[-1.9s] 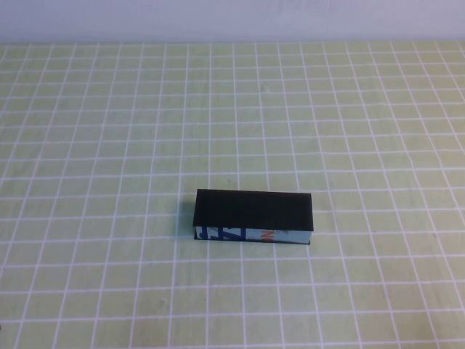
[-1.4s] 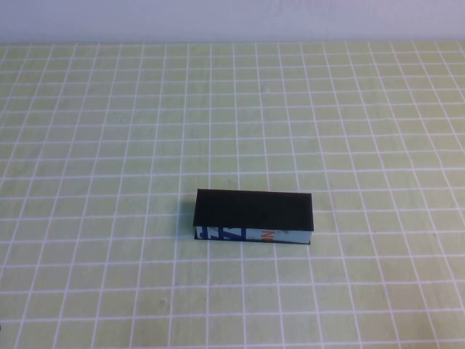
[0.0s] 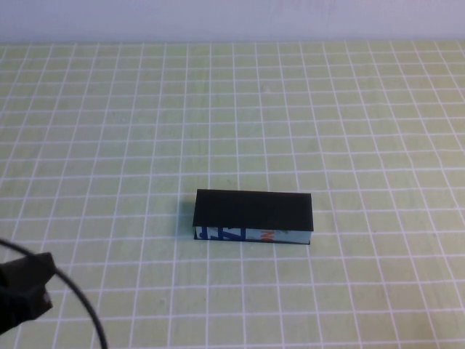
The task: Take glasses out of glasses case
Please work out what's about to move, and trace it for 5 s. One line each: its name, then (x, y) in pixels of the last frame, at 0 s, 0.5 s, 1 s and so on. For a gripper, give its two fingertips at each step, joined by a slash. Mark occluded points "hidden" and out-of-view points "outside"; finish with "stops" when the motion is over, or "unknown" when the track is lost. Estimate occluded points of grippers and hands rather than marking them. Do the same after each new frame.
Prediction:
robot's left gripper: (45, 265)/(45, 265) (124, 182)/(124, 182) (173, 146)/(173, 146) (204, 159)/(204, 159) (211, 179)/(211, 179) (213, 181)/(213, 181) (213, 181)/(213, 181) stops
robot's right gripper: outside outside outside outside outside outside outside (337, 188)/(337, 188) (250, 251)/(255, 237) (243, 240)/(249, 212) (245, 239)/(248, 214)

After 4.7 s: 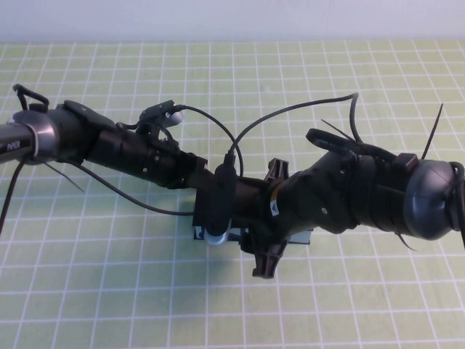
black glasses case with blue patterned side: (253, 216) (255, 216) (256, 215) (257, 216) (257, 217) (258, 220) (259, 215) (261, 205) stops
robot's left gripper: (214, 184)/(214, 184) (215, 186)/(215, 186) (215, 186)/(215, 186) (197, 152)/(197, 152) (213, 207)/(213, 207) (216, 212)/(216, 212) (216, 212)/(216, 212) (216, 212)/(216, 212) (216, 212)/(216, 212) (216, 212)/(216, 212) (216, 186)/(216, 186)
robot's right gripper: (244, 242)/(249, 214) (245, 236)/(248, 215) (249, 222)/(250, 218) (252, 200)/(253, 199) (251, 197)/(252, 196) (250, 189)/(252, 184) (251, 241)/(252, 241) (279, 208)/(279, 207) (273, 177)/(274, 177) (272, 183)/(272, 183) (264, 174)/(264, 174)

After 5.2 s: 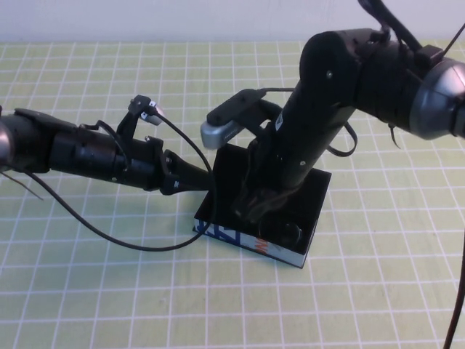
black-framed glasses: (258, 226) (258, 226) (258, 226) (258, 226) (258, 226) (257, 224) (256, 223) (294, 196) (331, 169) (383, 253) (368, 263)
robot's left gripper: (213, 183)/(213, 183) (211, 183)/(211, 183) (207, 185)/(207, 185) (191, 181)/(191, 181) (188, 183)/(188, 183) (188, 184)/(188, 184) (188, 184)/(188, 184) (189, 185)/(189, 185) (191, 186)/(191, 186) (191, 186)/(191, 186) (195, 183)/(195, 183)
robot's right gripper: (251, 208)/(252, 207) (244, 224)/(253, 206) (247, 225)/(255, 208) (244, 220)/(253, 202) (248, 228)/(257, 211) (248, 227)/(255, 211) (250, 219)/(251, 216) (253, 197)/(254, 195) (318, 162)/(319, 160) (378, 242)/(380, 242) (359, 256)/(361, 256)

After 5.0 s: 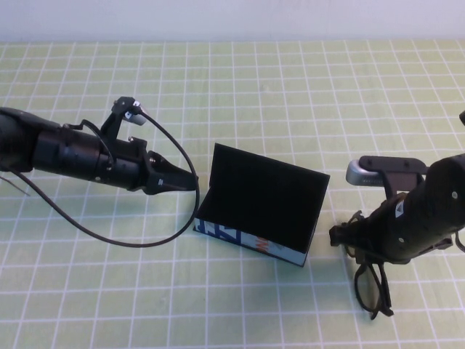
robot's left gripper: (195, 183)/(195, 183) (196, 151)/(196, 151) (167, 79)/(167, 79) (69, 121)/(69, 121) (24, 267)/(24, 267) outside stops
robot's right gripper: (359, 256)/(361, 256) (351, 254)/(372, 254) (412, 259)/(425, 259) outside outside outside outside outside outside outside outside

